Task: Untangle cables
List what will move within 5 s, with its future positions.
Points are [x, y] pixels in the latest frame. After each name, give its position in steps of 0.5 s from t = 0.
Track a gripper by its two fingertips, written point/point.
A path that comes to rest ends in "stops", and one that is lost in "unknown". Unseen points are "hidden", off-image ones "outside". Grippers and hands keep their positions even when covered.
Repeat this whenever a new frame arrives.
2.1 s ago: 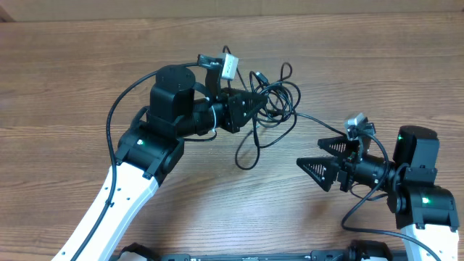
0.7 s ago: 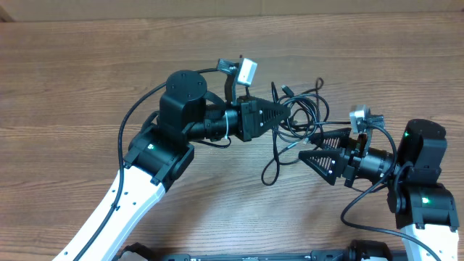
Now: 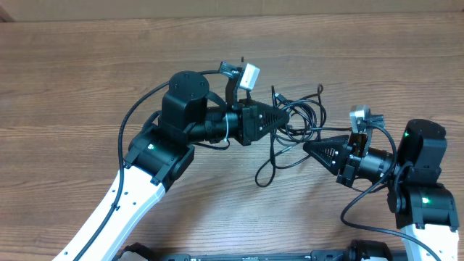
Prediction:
black cable with silver plugs: [297, 125] [277, 97] [263, 91] [274, 120] [288, 144] [289, 150] [296, 154] [294, 162] [295, 172] [294, 176] [288, 170]
black cable with black plugs: [297, 120] [268, 86] [261, 88] [272, 119] [286, 143] [286, 149] [294, 151] [291, 159] [291, 171] [290, 176] [285, 170]
thin black USB cable: [285, 138] [262, 109] [250, 107] [263, 128] [277, 147] [277, 151] [284, 153] [281, 166] [279, 179] [275, 185] [272, 185]
robot's left gripper: [287, 115]/[287, 115] [257, 78]/[257, 78] [251, 79]/[251, 79] [262, 110]/[262, 110] [292, 145]/[292, 146] [278, 120]/[293, 158] [246, 127]/[271, 149] [264, 128]/[268, 172] [301, 148]/[291, 196] [299, 150]/[292, 189] [295, 167]/[295, 167]
robot's right gripper: [305, 145]/[305, 145] [305, 147]/[305, 147] [299, 157]/[311, 138] [299, 159]/[309, 138] [302, 152]/[306, 144] [305, 148]/[305, 148] [309, 145]/[309, 145] [304, 155]/[304, 155] [302, 161]/[302, 161] [301, 166]/[301, 166] [300, 182]/[301, 161]

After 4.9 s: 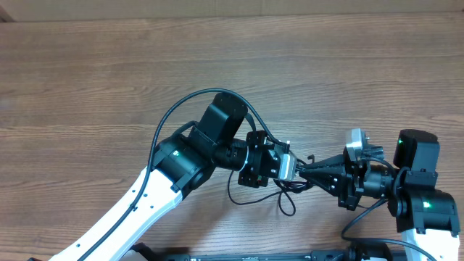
black cable with silver plugs: [290, 178] [283, 149] [294, 112] [308, 114] [321, 124] [321, 124] [308, 145] [294, 167] [285, 177] [288, 158] [293, 124]
black cable with black plugs: [287, 178] [280, 149] [289, 120] [301, 123] [313, 134] [319, 132] [306, 152] [293, 172] [283, 182] [286, 166] [290, 140]
thin black USB cable: [274, 188] [268, 176] [286, 149] [295, 153] [303, 156] [312, 146] [304, 166] [297, 185] [290, 195] [289, 185] [290, 167]
robot's left gripper: [296, 169]/[296, 169] [279, 131]/[279, 131] [289, 100]/[289, 100] [306, 106]/[306, 106] [333, 127]/[333, 127] [304, 116]/[304, 116] [287, 119]/[287, 119] [279, 175]/[279, 175] [284, 162]/[284, 162] [290, 145]/[290, 145] [288, 84]/[288, 84]
robot's right gripper: [300, 171]/[300, 170] [298, 168]/[308, 140] [307, 134]/[320, 134] [320, 132]/[343, 139] [333, 135]/[362, 146] [357, 148]/[393, 169] [317, 158]/[348, 159] [311, 150]/[335, 148] [305, 159]/[326, 150] [305, 174]/[328, 166] [305, 183]/[327, 175]

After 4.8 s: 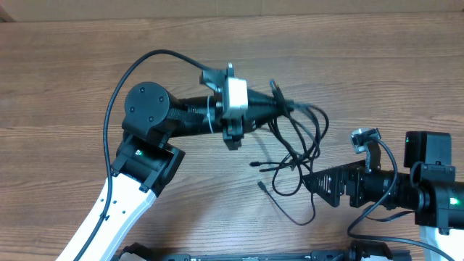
black cable with silver plugs: [296, 136] [288, 107] [262, 78] [274, 130] [274, 139] [281, 147] [296, 163] [290, 174] [283, 171] [276, 126] [283, 133]
black cable with black plugs: [293, 149] [285, 127] [260, 83] [268, 136] [268, 143] [274, 152] [292, 169] [287, 180] [280, 177] [271, 130] [279, 133]
thin black USB cable: [292, 173] [286, 158] [252, 98] [274, 163] [281, 158] [282, 165] [294, 178] [290, 192] [283, 192] [273, 148] [282, 151]
robot's left gripper: [292, 106]/[292, 106] [277, 65]/[277, 65] [264, 60]/[264, 60] [267, 104]/[267, 104] [269, 119]/[269, 120] [281, 128]/[281, 129] [299, 151]/[299, 151] [296, 167]/[296, 167] [284, 139]/[284, 139] [274, 100]/[274, 100] [279, 86]/[279, 87]
robot's right gripper: [305, 180]/[327, 172] [305, 188]/[327, 179] [308, 178]/[333, 170] [314, 139]/[342, 129] [306, 140]/[327, 117] [299, 144]/[311, 115] [283, 121]/[298, 92] [298, 102]/[323, 104] [307, 130]/[333, 135] [309, 128]/[333, 119] [316, 128]/[345, 101]

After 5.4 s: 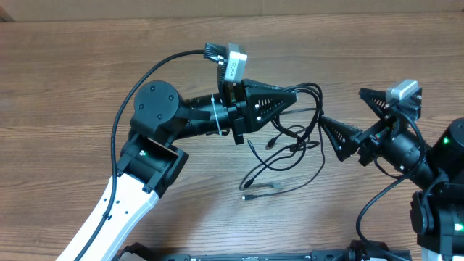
black cable with silver plugs: [289, 138] [299, 139] [310, 136] [317, 123] [309, 128] [289, 130] [283, 126] [289, 121] [294, 114] [298, 108] [305, 102]
black cable with black plugs: [286, 135] [296, 139] [305, 140] [309, 126] [305, 130] [286, 133] [279, 128] [285, 125] [290, 121] [294, 116] [300, 117]
thin black USB cable: [289, 154] [296, 152] [303, 148] [308, 134] [305, 142] [290, 149] [286, 142] [291, 136] [293, 129] [295, 122] [302, 120]
robot's left gripper: [295, 97]/[295, 97] [309, 111]/[309, 111] [320, 123]/[320, 123] [307, 112]/[307, 113] [296, 103]/[296, 103] [286, 92]/[286, 92] [283, 84]/[283, 84] [283, 82]/[283, 82] [280, 67]/[280, 68] [300, 84]/[300, 84] [316, 101]/[316, 101]
robot's right gripper: [323, 117]/[358, 92] [326, 109]/[363, 85] [327, 93]/[363, 82] [322, 104]/[355, 99] [336, 111]/[375, 104] [325, 131]/[360, 121] [317, 146]/[348, 133] [311, 137]/[339, 127] [306, 143]/[331, 125] [305, 104]/[328, 93] [306, 86]/[329, 84]

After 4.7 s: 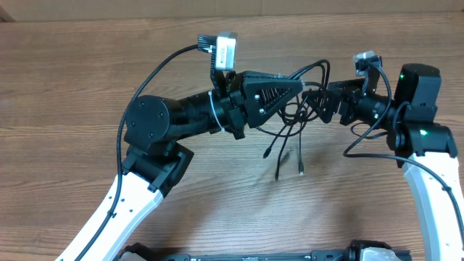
black cable with silver plugs: [300, 105] [308, 101] [306, 106] [287, 130] [275, 138] [299, 139] [316, 127] [299, 102] [290, 120] [285, 134] [284, 136]
black cable with black plugs: [296, 114] [303, 119] [297, 126] [265, 127] [251, 133] [282, 134] [306, 122] [292, 109] [265, 136] [249, 147] [248, 146]
thin black USB cable: [296, 120] [306, 120] [307, 123] [283, 128] [269, 133] [290, 136] [312, 127] [301, 117] [266, 147] [247, 170] [245, 174]
robot's left gripper: [301, 86]/[301, 86] [317, 102]/[317, 102] [299, 90]/[299, 90] [280, 75]/[280, 75] [262, 87]/[262, 87] [299, 100]/[299, 100] [320, 118]/[321, 119] [266, 98]/[266, 98] [251, 98]/[252, 99] [225, 96]/[256, 105] [175, 116]/[212, 113]
robot's right gripper: [305, 95]/[327, 86] [306, 87]/[329, 89] [309, 104]/[335, 111] [298, 136]/[318, 135] [299, 134]/[317, 120] [300, 121]/[321, 99] [330, 85]/[365, 85] [359, 95]/[393, 107] [341, 111]/[370, 123] [319, 123]/[342, 134] [280, 137]/[304, 141]

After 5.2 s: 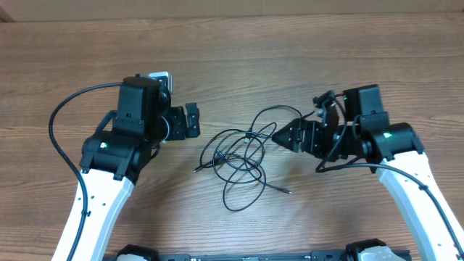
thin black USB cable: [245, 174] [245, 174] [245, 174] [245, 174] [251, 175] [279, 134] [359, 98] [420, 120] [455, 139] [452, 156] [448, 172]
robot's left gripper: [160, 114]/[198, 112] [164, 112]/[200, 122] stops
robot's right gripper: [274, 139]/[299, 147] [235, 152]/[260, 159] [232, 152]/[257, 160] [231, 154]/[250, 159] [240, 159]/[240, 159] [300, 87]/[300, 87] outside outside outside outside outside

